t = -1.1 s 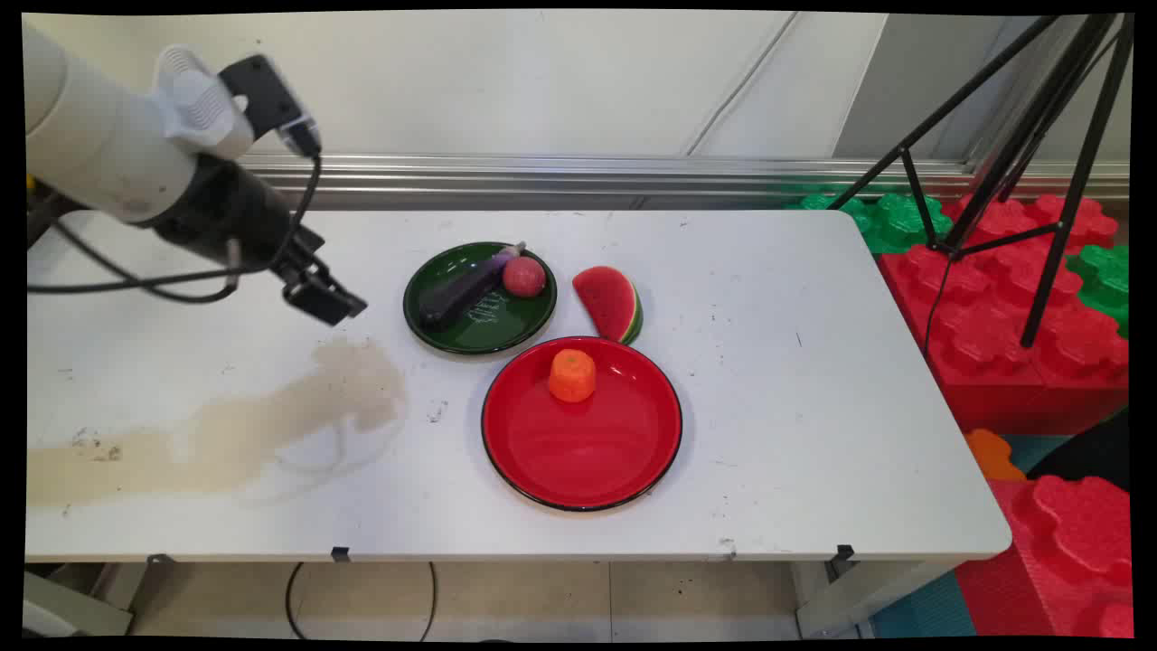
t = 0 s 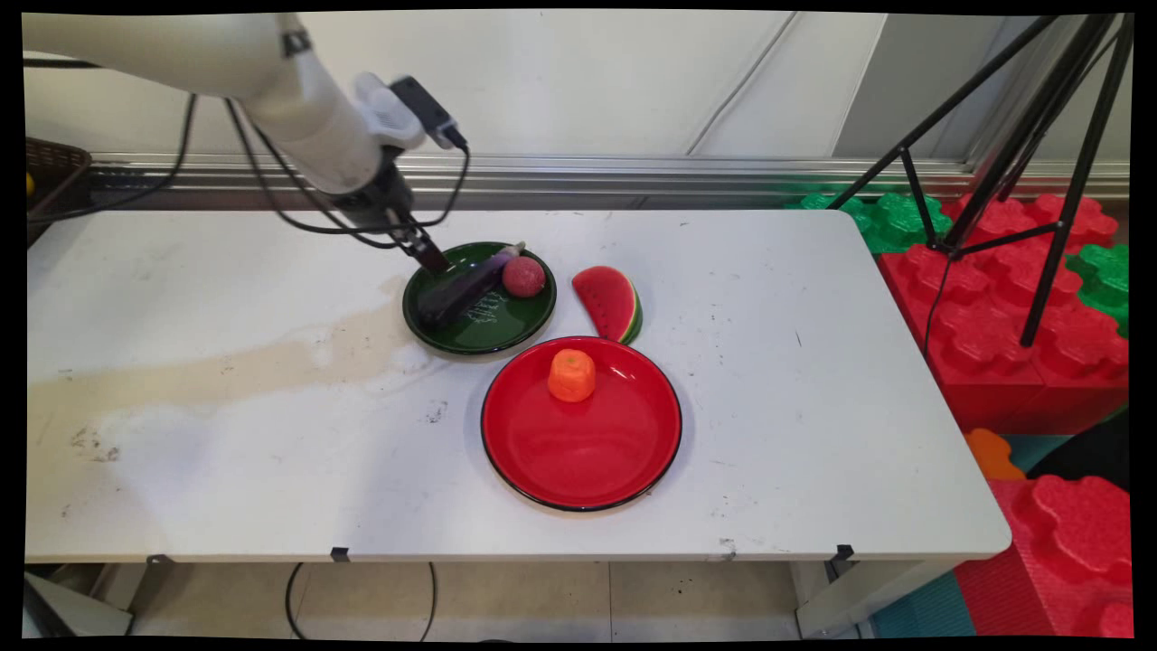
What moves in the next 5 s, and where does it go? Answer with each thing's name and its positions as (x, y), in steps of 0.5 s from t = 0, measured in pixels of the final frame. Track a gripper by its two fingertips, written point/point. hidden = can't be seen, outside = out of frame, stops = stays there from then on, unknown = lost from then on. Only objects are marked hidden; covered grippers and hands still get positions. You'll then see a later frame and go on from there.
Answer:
purple eggplant: (465, 288) (465, 288) (465, 288) (464, 287) (461, 279) (451, 251) (407, 225) (331, 244) (270, 289) (278, 288) (304, 294)
black robot gripper: (441, 275)/(430, 259) (482, 293)/(458, 270) (490, 298)/(463, 273) (491, 294)/(465, 271) (485, 283)/(466, 266) (473, 253)/(457, 238) (431, 230)/(415, 212) (355, 245)/(339, 227) (297, 286)/(277, 268) (305, 284)/(282, 269) (329, 290)/(307, 277)

